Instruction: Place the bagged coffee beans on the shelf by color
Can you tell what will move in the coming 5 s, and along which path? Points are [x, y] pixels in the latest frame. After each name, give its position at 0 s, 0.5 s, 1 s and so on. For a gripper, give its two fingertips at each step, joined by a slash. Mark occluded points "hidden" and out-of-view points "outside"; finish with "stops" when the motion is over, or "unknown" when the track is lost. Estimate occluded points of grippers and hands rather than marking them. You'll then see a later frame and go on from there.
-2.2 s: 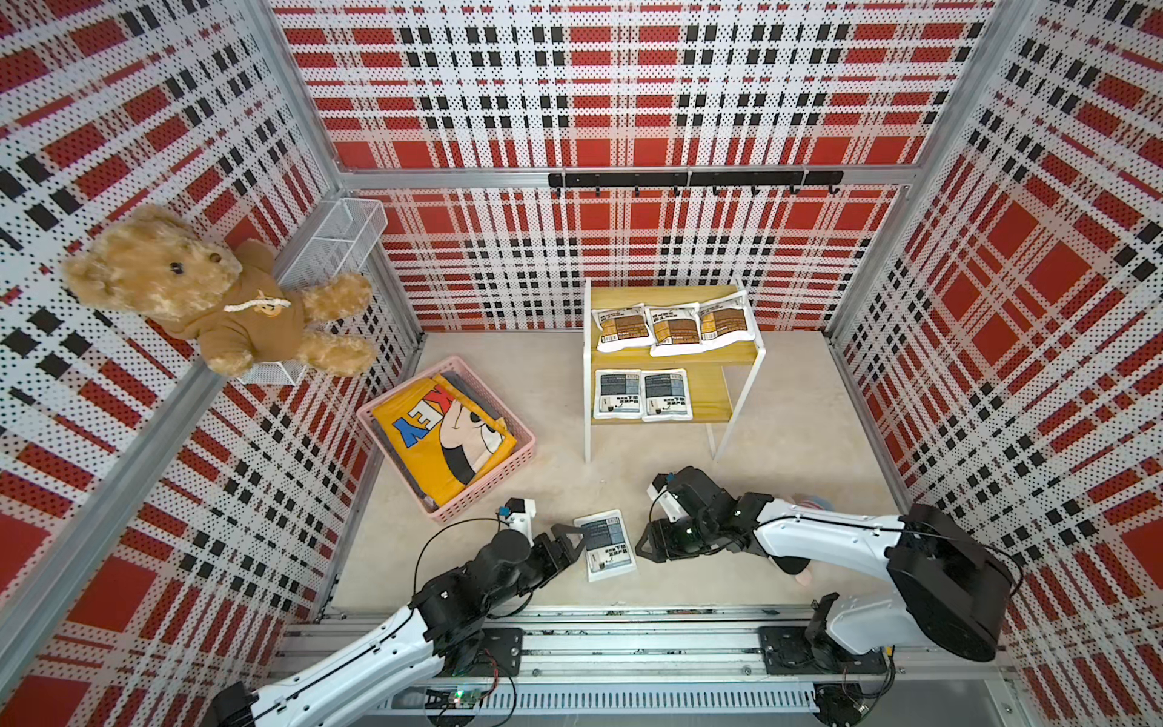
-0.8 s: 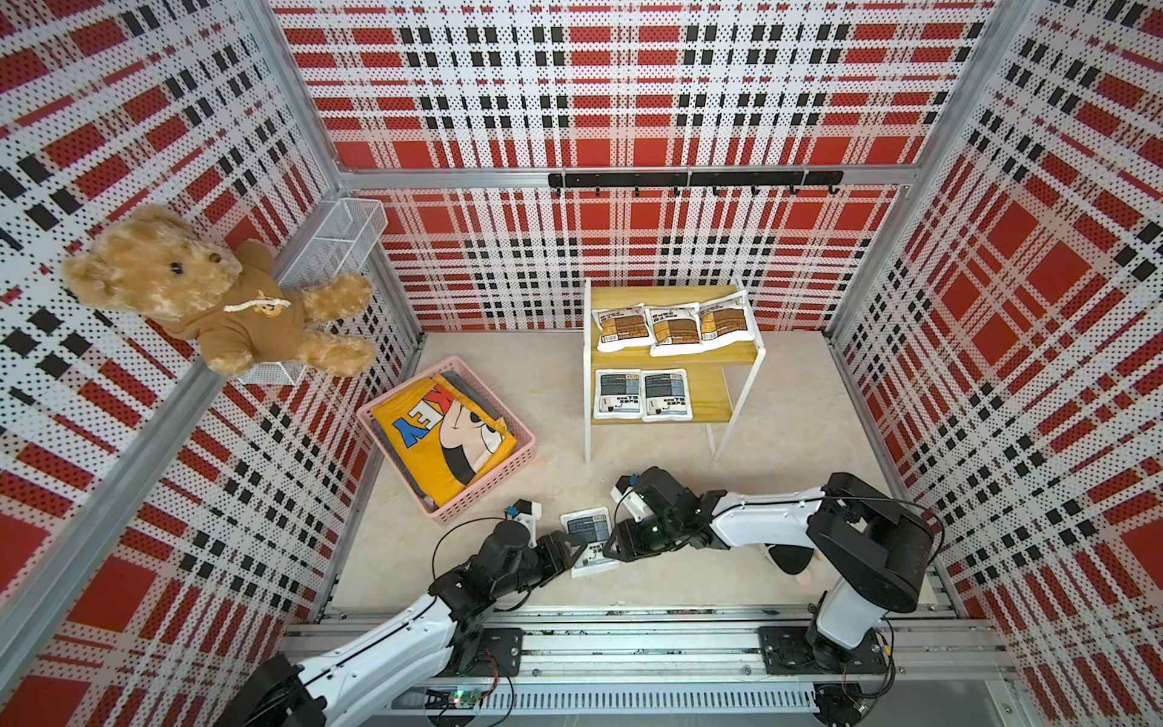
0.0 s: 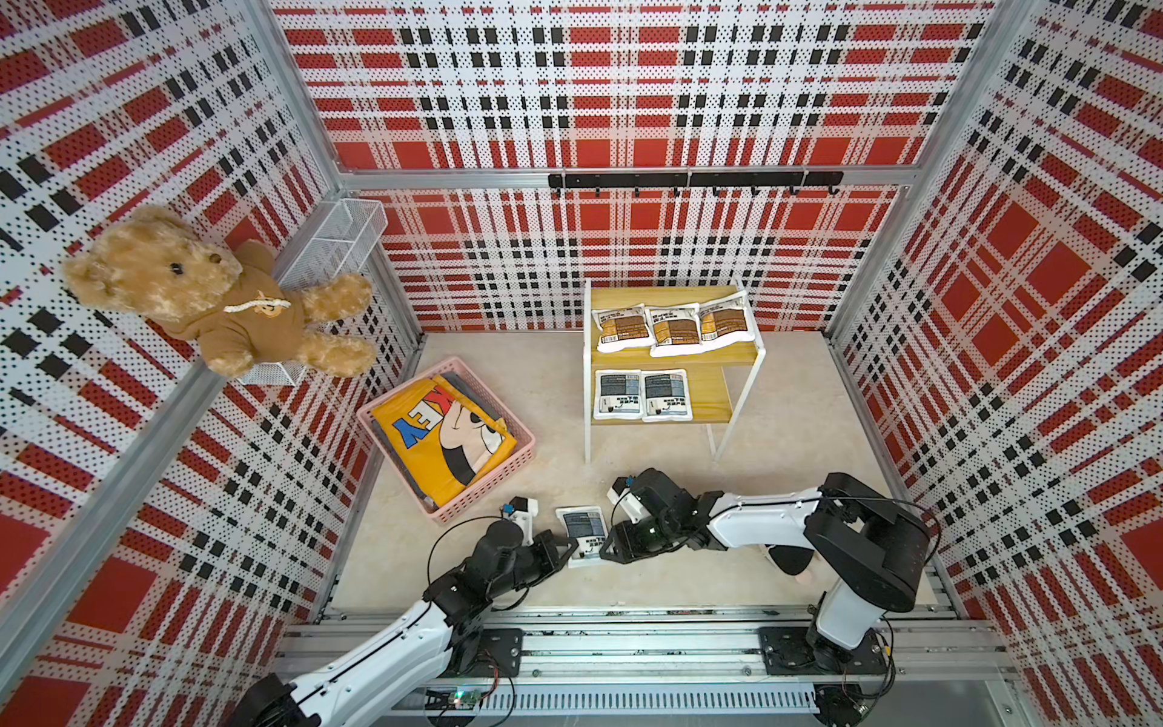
grey and white coffee bag: [583, 533] [589, 516] [621, 482] [640, 476] [640, 476] [640, 473] [676, 444] [700, 420] [706, 407] [703, 401] [700, 399]
robot's left gripper: [575, 544]/[577, 543] [578, 527]/[580, 526] [614, 493]/[615, 493] [626, 489]/[628, 489] [627, 488]/[628, 487] [627, 487]/[630, 486] [595, 481]/[607, 474] [580, 488]/[593, 479] stops
robot's right gripper: [601, 556]/[616, 553] [659, 515]/[676, 516] [678, 509]/[685, 510] [676, 503]/[679, 504] [664, 508]/[667, 509] [659, 501]/[661, 501] [694, 470]/[697, 471] [713, 442]/[717, 443] [715, 428]/[720, 428] stops

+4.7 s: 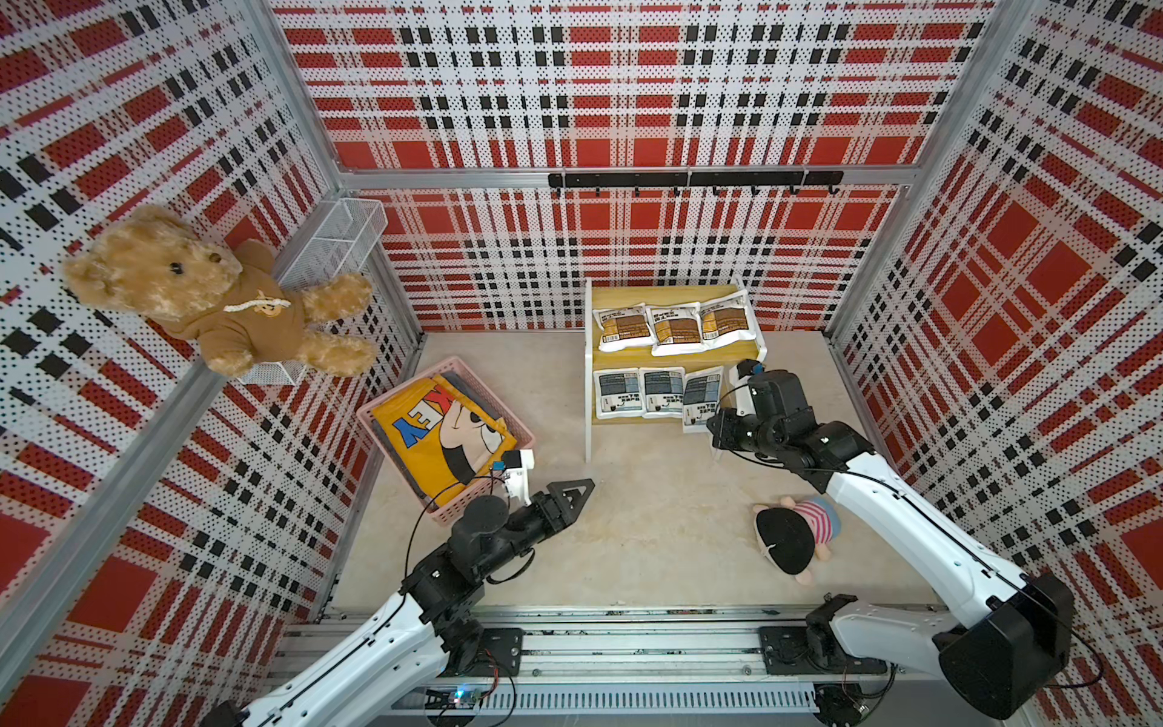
robot's right gripper: [710, 422]/[714, 423] [706, 424]/[709, 425] [706, 418]/[709, 420] [706, 413]/[709, 415] [705, 406]/[717, 417] [712, 419]/[729, 432] [705, 451]/[707, 451] [700, 435]/[702, 435] [711, 428]/[713, 428] [719, 423]/[721, 424] [716, 442]/[718, 442]

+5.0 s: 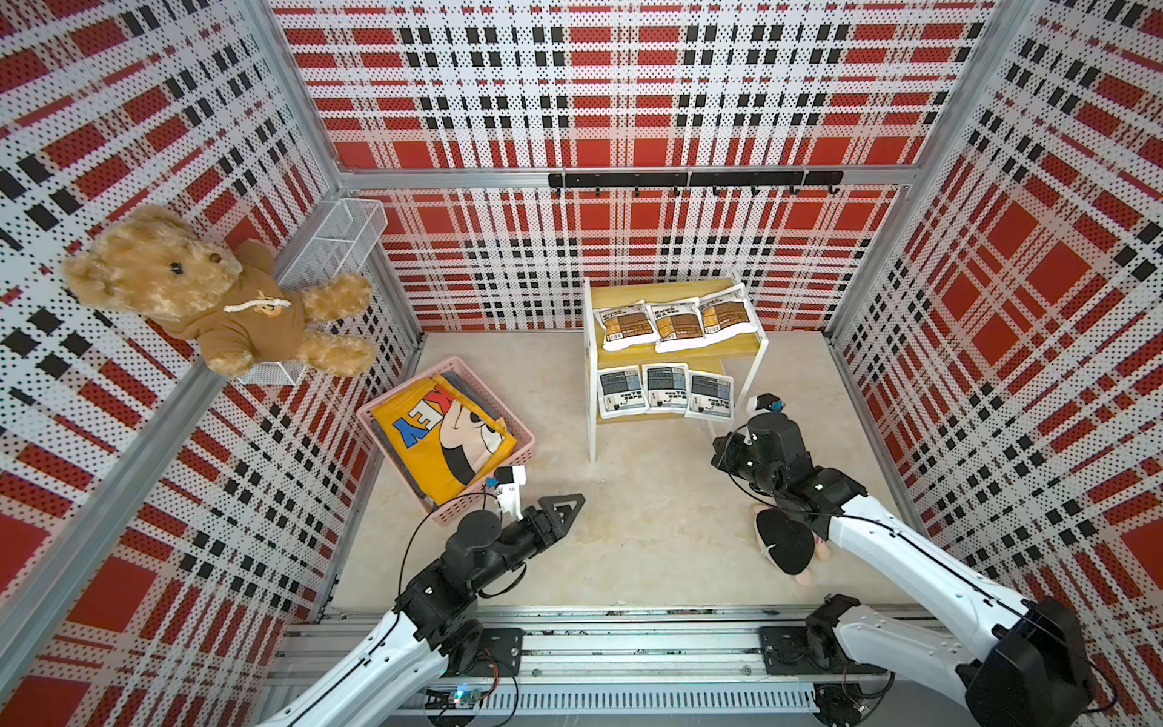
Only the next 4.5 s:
robot's left gripper: [570, 509]/[583, 498] [566, 509]/[580, 497] [564, 511]/[578, 499] [566, 509]/[580, 498] [564, 493]/[579, 483] [491, 452]/[530, 440] [458, 450]/[507, 437] [419, 457]/[467, 439] [445, 433]/[493, 425] [442, 429]/[490, 419]
robot's right gripper: [716, 442]/[718, 442] [714, 422]/[716, 423] [716, 410]/[717, 411] [749, 433]/[751, 434] [764, 430]/[766, 431] [812, 421]/[822, 426] [796, 437]/[818, 441] [785, 428]/[807, 431] [764, 424]/[786, 423] [754, 423]/[799, 421]

